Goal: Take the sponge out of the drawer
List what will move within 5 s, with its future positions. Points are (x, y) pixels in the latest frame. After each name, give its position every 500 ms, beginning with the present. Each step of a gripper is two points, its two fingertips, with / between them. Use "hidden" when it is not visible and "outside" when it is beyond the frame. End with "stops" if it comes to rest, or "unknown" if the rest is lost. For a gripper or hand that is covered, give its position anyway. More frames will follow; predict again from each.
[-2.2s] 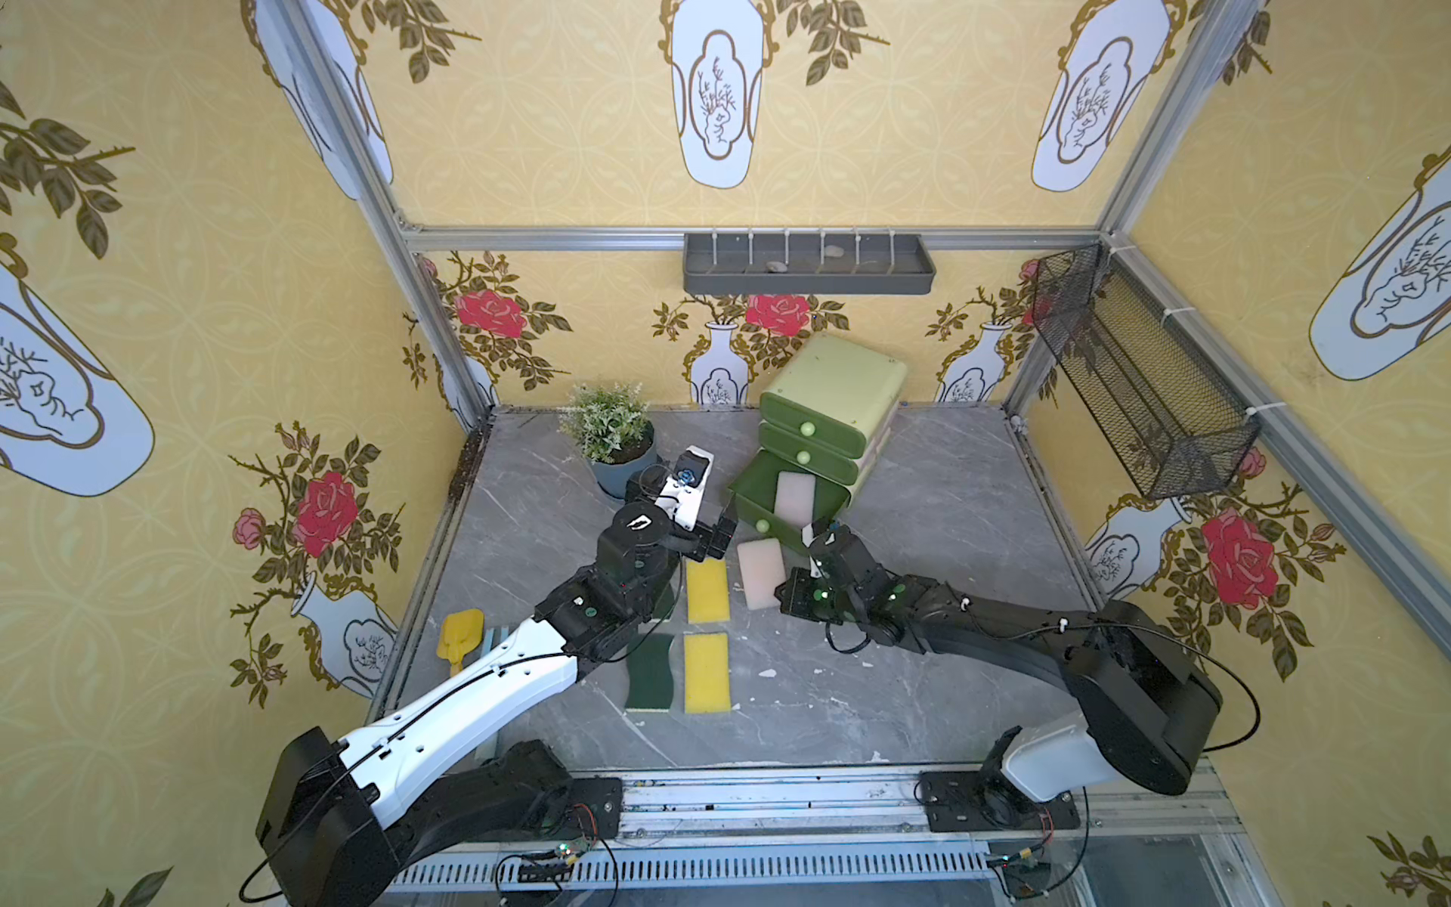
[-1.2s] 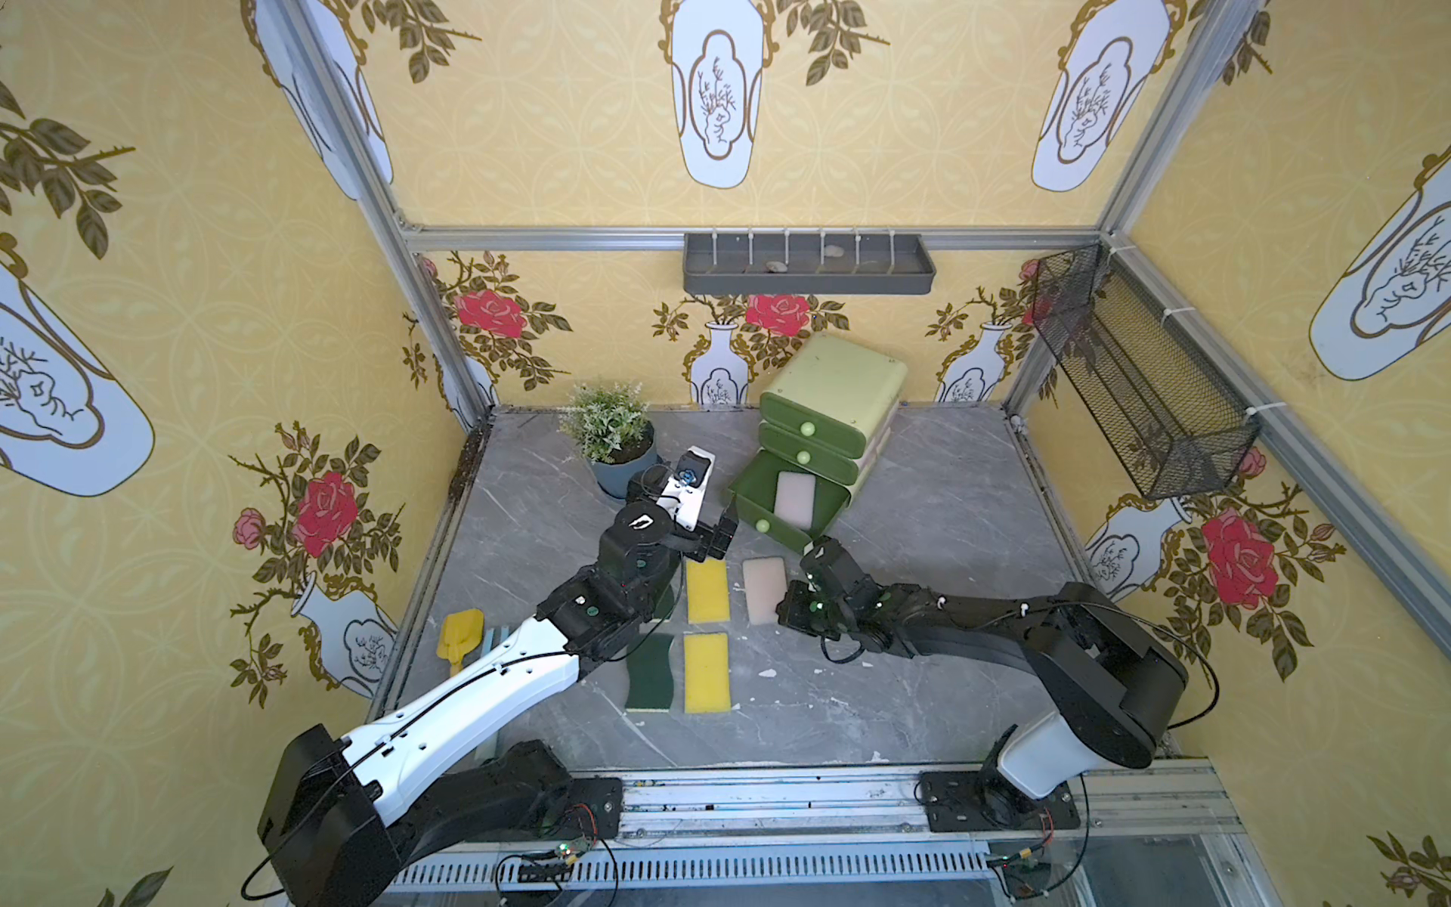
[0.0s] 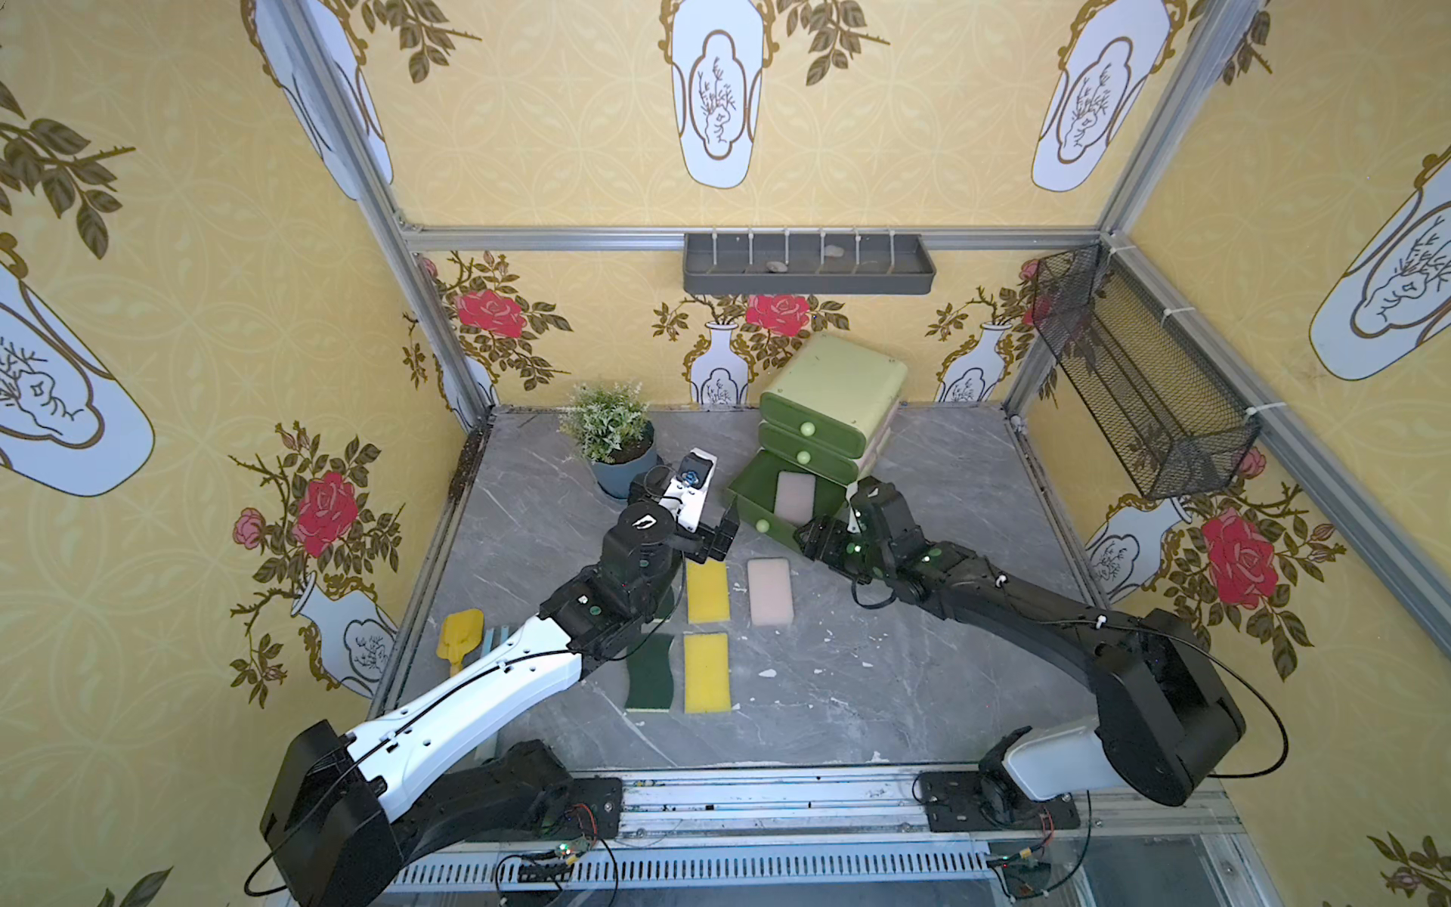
robot's right gripper: (795, 534)/(827, 551) (798, 500)/(828, 515) (794, 501)/(821, 514) (787, 498)/(811, 510) (792, 504)/(798, 507) (797, 509)/(798, 509) (796, 497)/(799, 499) (789, 495)/(811, 508) (795, 504)/(801, 508) (797, 503)/(798, 504) (799, 490)/(801, 490)

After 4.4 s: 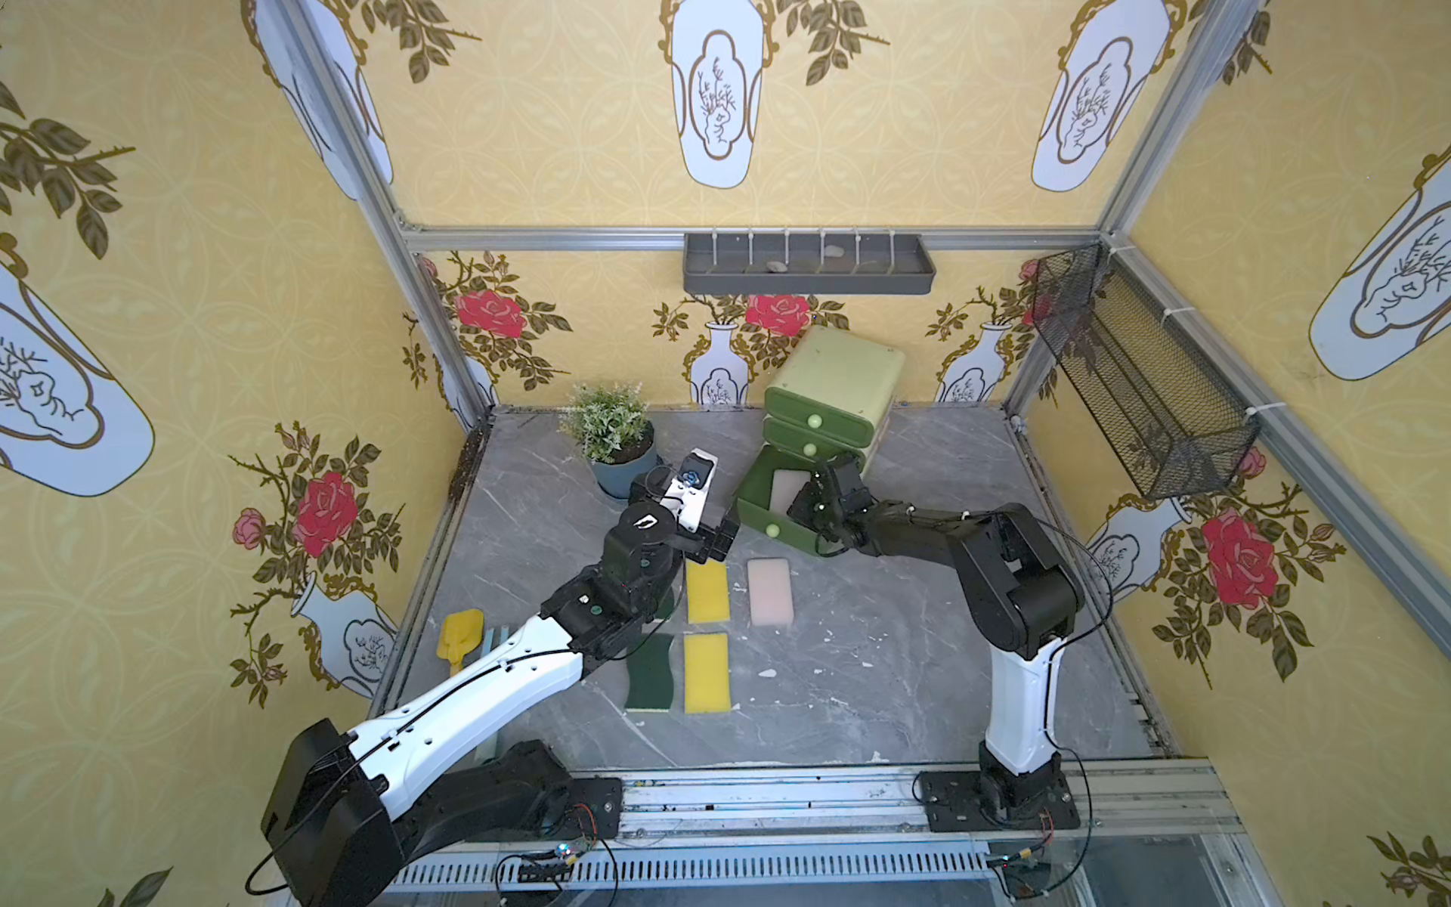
pink sponge: (789, 497) (790, 491) (791, 485) (786, 506) (774, 558) (771, 610) (775, 655) (778, 667) stops
robot's right gripper: (797, 506)/(798, 506) (800, 492)/(801, 493) (799, 490)/(800, 491) (797, 513)/(798, 513) (787, 576)/(788, 577) (776, 630)/(777, 631) (788, 668)/(789, 669) (792, 681)/(793, 681) (788, 685)/(791, 686) (782, 683)/(800, 691) (777, 676)/(804, 689)

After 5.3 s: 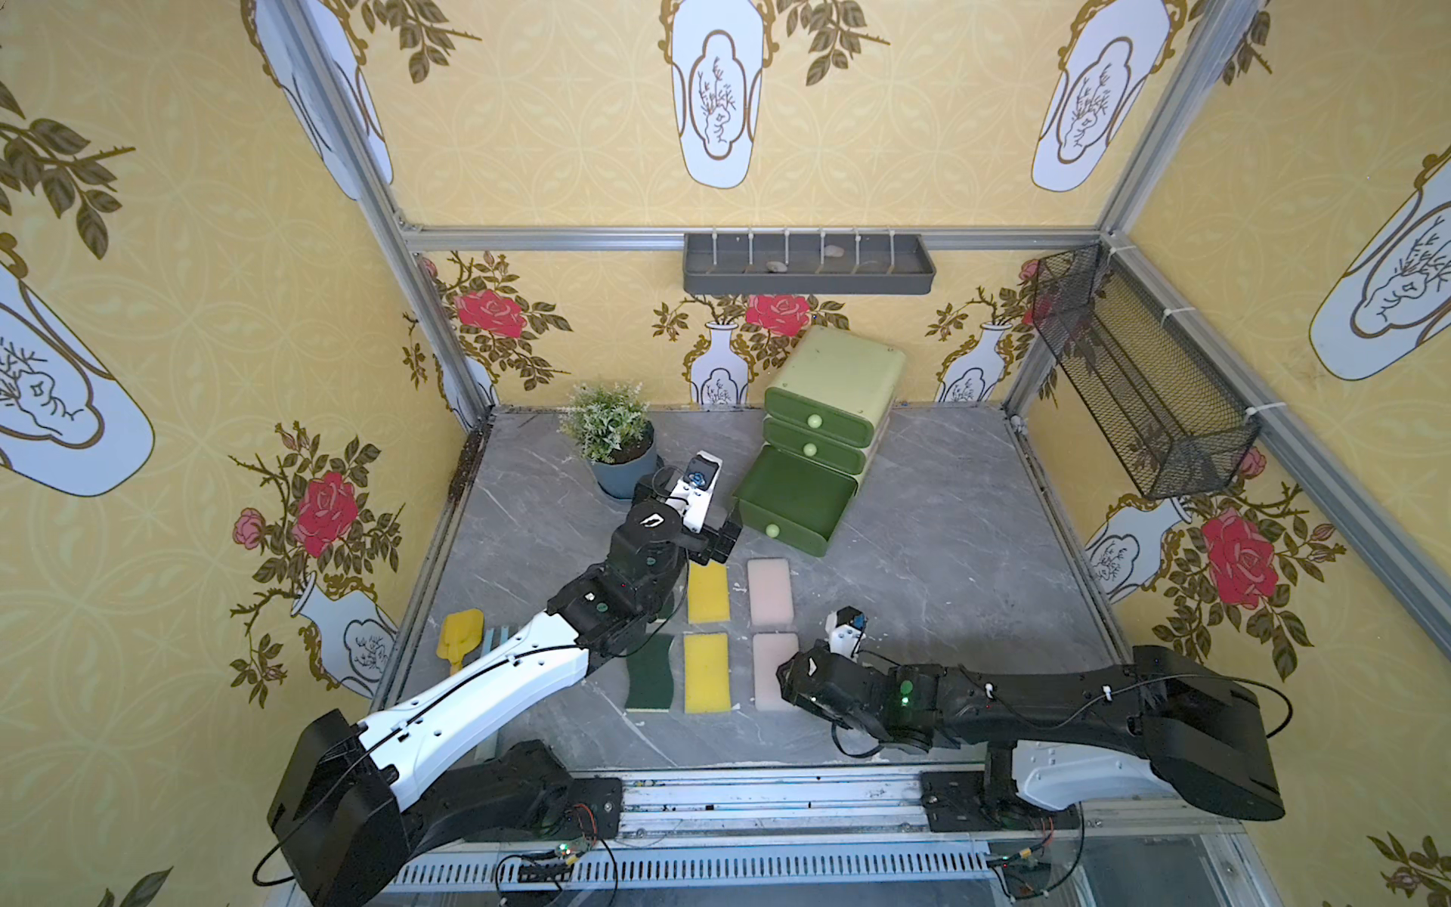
robot's left gripper: (675, 471)/(736, 501) (666, 470)/(731, 495) (659, 480)/(724, 504) (661, 481)/(725, 505) (663, 482)/(726, 506) (663, 482)/(726, 506) (662, 482)/(726, 506) (665, 484)/(729, 508) (672, 487)/(734, 512) (674, 488)/(736, 512) (710, 501)/(762, 526)
robot's right gripper: (780, 671)/(810, 685) (803, 601)/(834, 617) (816, 552)/(838, 564) (815, 546)/(835, 559) (798, 534)/(816, 547) (794, 516)/(812, 529) (787, 502)/(804, 514) (788, 494)/(805, 506) (830, 449)/(857, 464) (883, 401)/(912, 418) (891, 393)/(921, 411)

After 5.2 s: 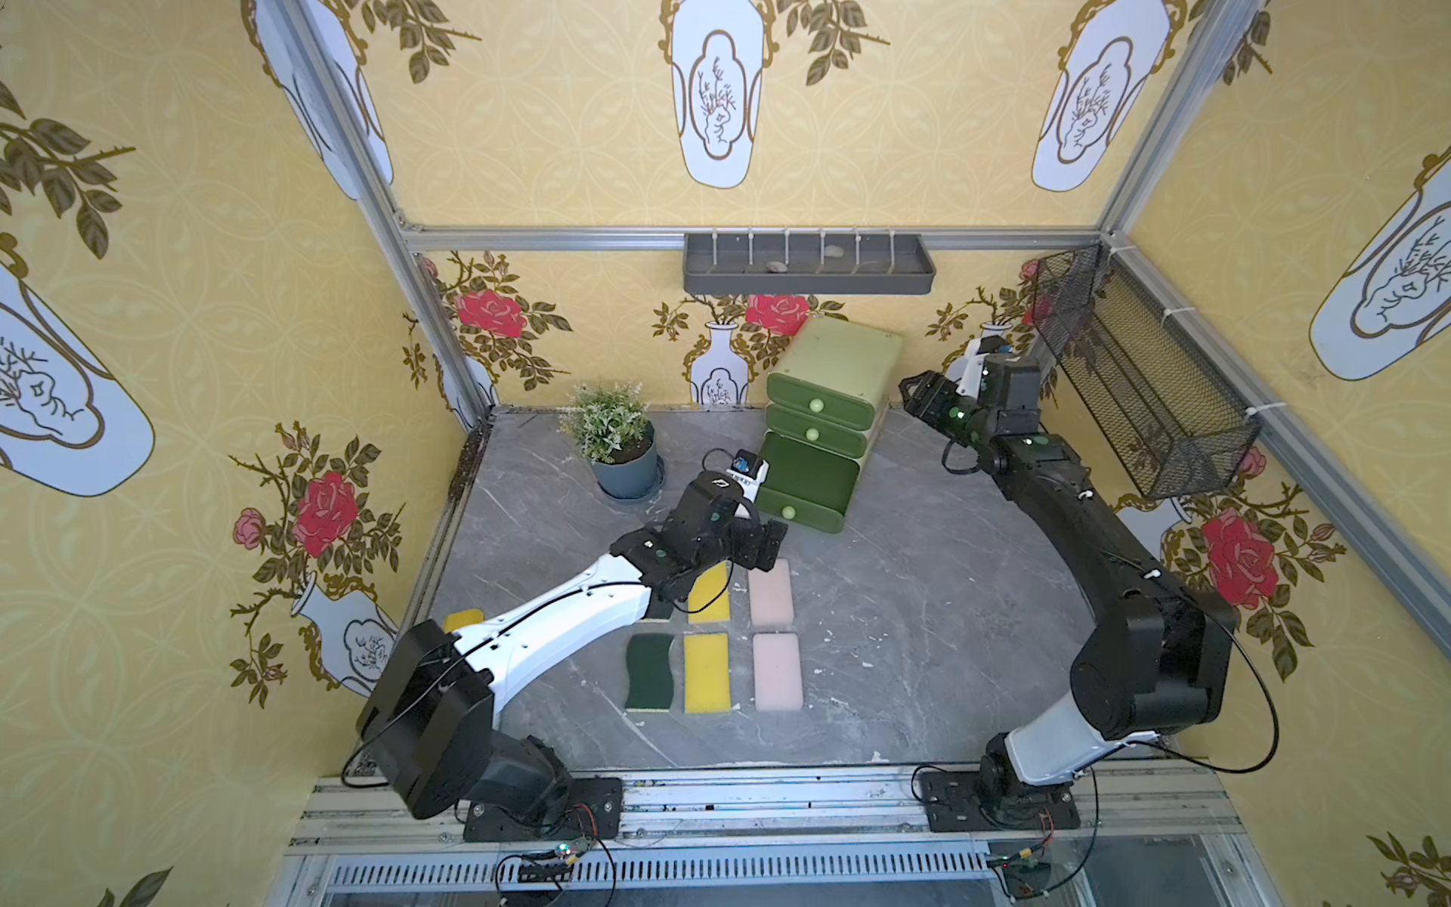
green drawer with round knob: (800, 481) (803, 481) (803, 481) (803, 477) (811, 467) (818, 457) stops
robot's left gripper: (736, 507)/(784, 529) (753, 524)/(778, 527) (759, 514)/(766, 514) (765, 491)/(769, 490) (773, 472)/(776, 471) (787, 459)/(789, 458) (795, 454)/(796, 452) (796, 459)/(803, 452) (751, 427)/(791, 408) (728, 355)/(770, 341) (738, 370)/(772, 350)
robot's right gripper: (903, 383)/(934, 402) (923, 373)/(951, 394) (925, 372)/(952, 393) (924, 372)/(951, 395) (923, 372)/(950, 395) (923, 374)/(949, 397) (921, 376)/(947, 398) (921, 377)/(946, 400) (907, 388)/(937, 419) (892, 377)/(914, 411) (872, 378)/(888, 414)

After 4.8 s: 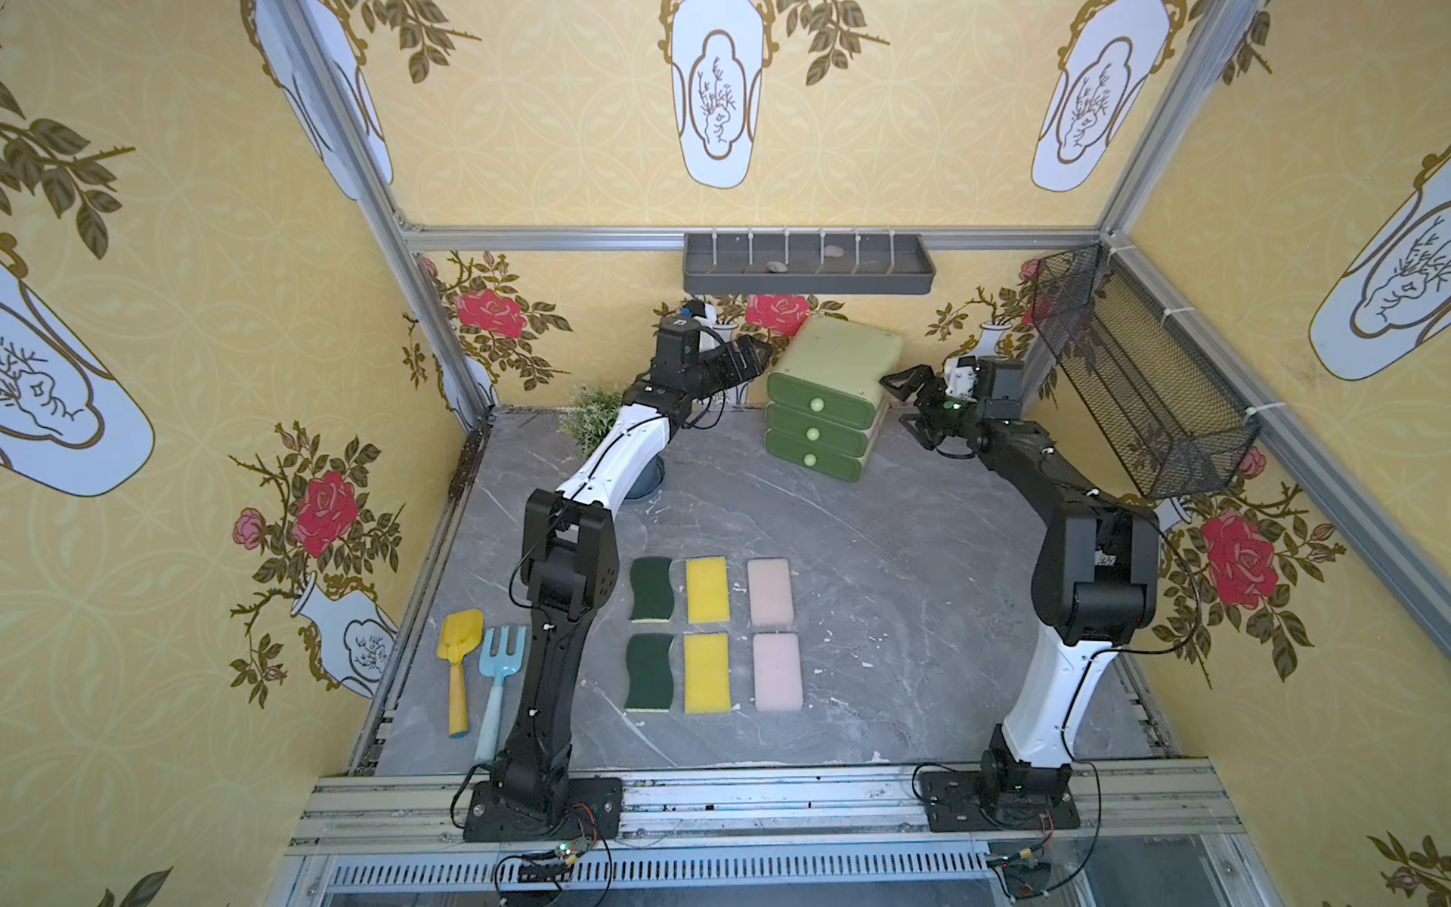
green three-drawer cabinet: (832, 395) (832, 395) (832, 395) (828, 393) (828, 397) (826, 411) (826, 426) (829, 438) stops
green drawer with round knob: (821, 449) (821, 449) (821, 449) (819, 447) (817, 452) (816, 467) (817, 484) (820, 497) stops
robot's left gripper: (731, 364)/(768, 346) (746, 377)/(777, 355) (759, 389)/(787, 366) (768, 392)/(795, 370) (766, 385)/(787, 370) (769, 400)/(791, 386) (765, 426)/(790, 413) (772, 431)/(804, 421) (749, 432)/(789, 429) (684, 451)/(737, 456) (564, 494)/(628, 493)
robot's right gripper: (883, 379)/(900, 416) (864, 381)/(880, 417) (857, 386)/(871, 420) (851, 388)/(862, 417) (852, 392)/(860, 420) (858, 398)/(866, 427) (855, 420)/(865, 450) (861, 426)/(881, 461) (865, 437)/(890, 469) (904, 451)/(944, 477) (948, 513)/(996, 537)

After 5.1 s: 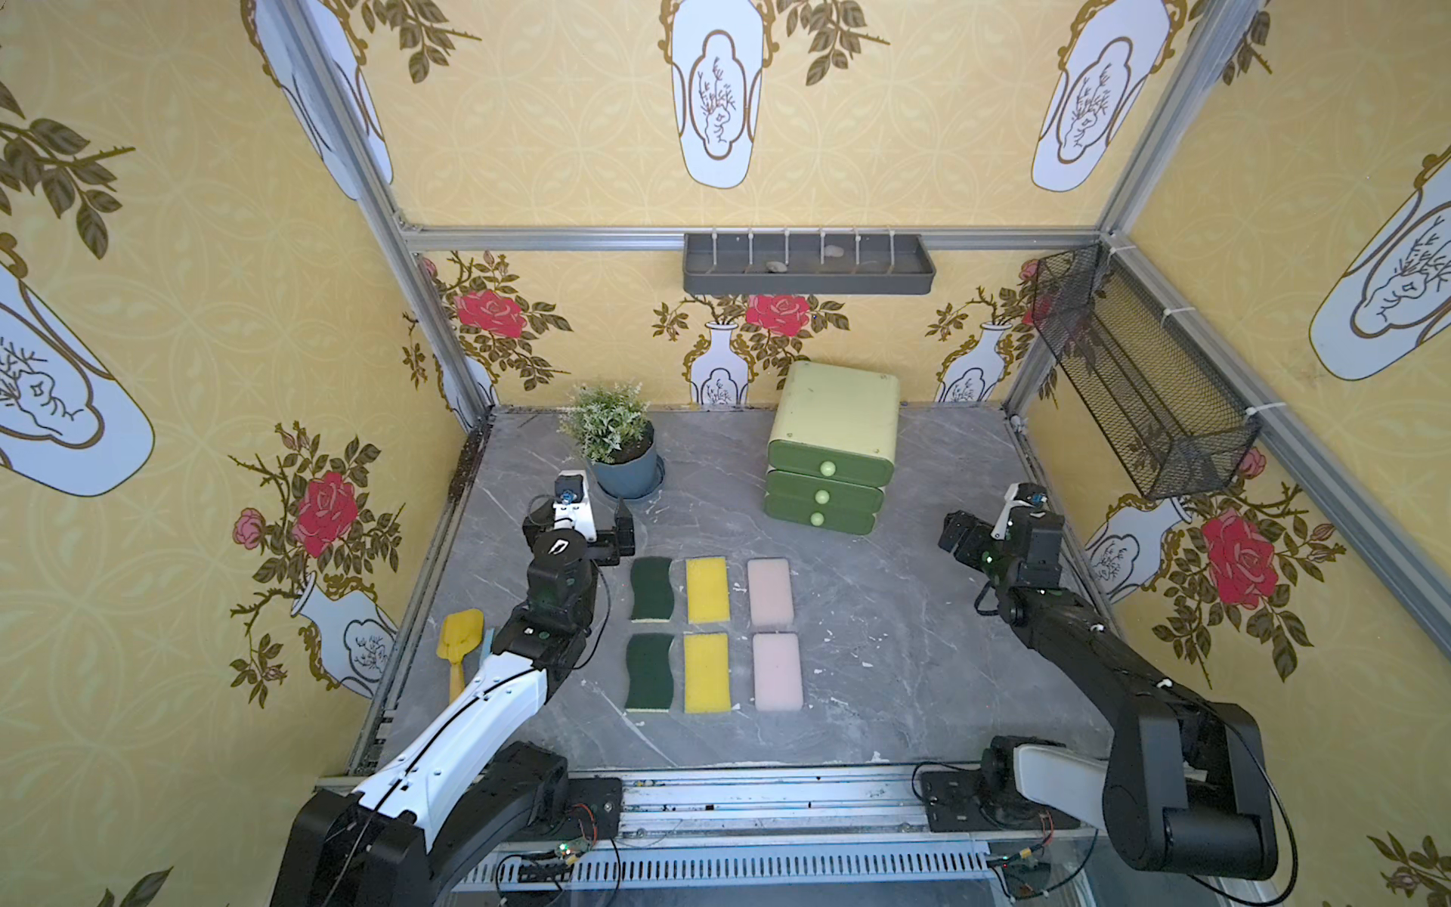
robot's left gripper: (555, 501)/(620, 499) (524, 532)/(586, 525) (500, 531)/(566, 518) (493, 543)/(560, 530) (494, 557)/(558, 544) (511, 559)/(572, 551) stops
robot's right gripper: (948, 517)/(998, 540) (944, 518)/(998, 528) (947, 517)/(1003, 525) (946, 517)/(1001, 524) (940, 544)/(994, 551) stops

